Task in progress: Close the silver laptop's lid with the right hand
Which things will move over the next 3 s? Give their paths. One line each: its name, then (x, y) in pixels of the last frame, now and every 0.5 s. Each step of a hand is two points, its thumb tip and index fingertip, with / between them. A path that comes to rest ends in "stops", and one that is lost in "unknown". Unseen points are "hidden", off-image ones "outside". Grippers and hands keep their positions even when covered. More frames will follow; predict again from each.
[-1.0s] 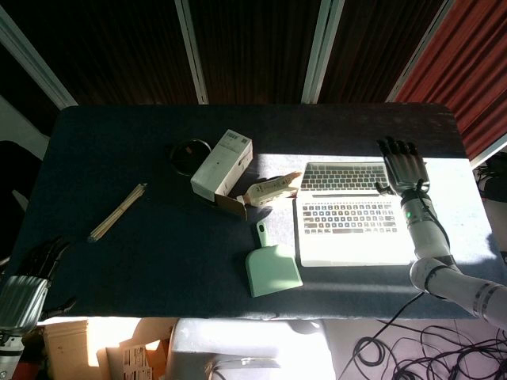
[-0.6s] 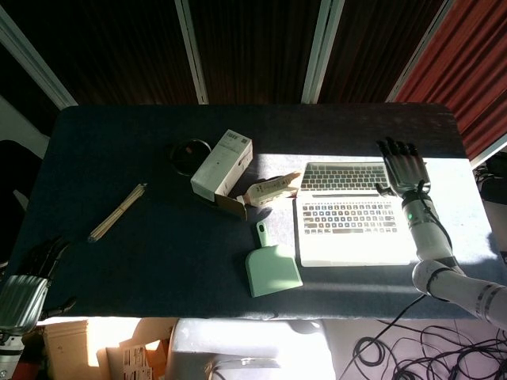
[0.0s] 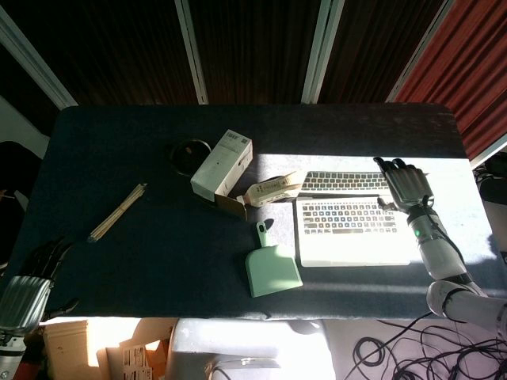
silver laptop: (356, 218) (355, 228) (356, 232) stops
right robot hand: (379, 199)/(375, 158) (380, 221)/(371, 180) (380, 246)/(369, 206) (379, 266)/(366, 228) (377, 278)/(365, 241) (378, 279)/(367, 242) (385, 275)/(375, 235)

